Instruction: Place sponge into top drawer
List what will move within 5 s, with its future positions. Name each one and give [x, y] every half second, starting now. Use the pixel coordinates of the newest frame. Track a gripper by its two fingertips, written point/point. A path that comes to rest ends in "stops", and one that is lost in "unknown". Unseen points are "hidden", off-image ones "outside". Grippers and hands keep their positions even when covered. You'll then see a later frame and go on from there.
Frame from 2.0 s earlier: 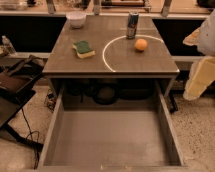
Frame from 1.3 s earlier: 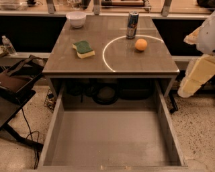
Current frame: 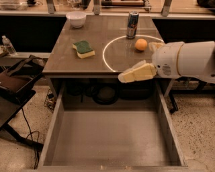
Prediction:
green and yellow sponge: [84, 49] [84, 49] [84, 49] [84, 49] [84, 49] [84, 49] [84, 49] [84, 49] [84, 49] [82, 50] [78, 50]
robot gripper with yellow fingers: [120, 78]/[150, 44] [112, 77]/[143, 45] [90, 73]/[123, 44] [79, 68]/[111, 40] [67, 63]/[99, 36] [63, 57]/[94, 30] [75, 49]/[103, 20] [80, 53]/[108, 26] [78, 61]/[105, 40] [76, 60]/[94, 46] [77, 56]/[85, 49]

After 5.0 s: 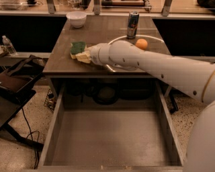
green and yellow sponge: [78, 50] [79, 50] [83, 48] [95, 41] [114, 41] [129, 56] [134, 73] [132, 78] [126, 94] [116, 122] [108, 136]
robot gripper with yellow fingers: [77, 56]/[85, 49] [77, 56]/[86, 49] [81, 55]/[89, 47] [93, 48]/[102, 39] [115, 48]/[123, 38] [131, 63]/[139, 53] [138, 80]/[145, 70] [136, 85]/[142, 75] [132, 101]/[136, 90] [123, 130]/[126, 118] [116, 143]/[117, 131]

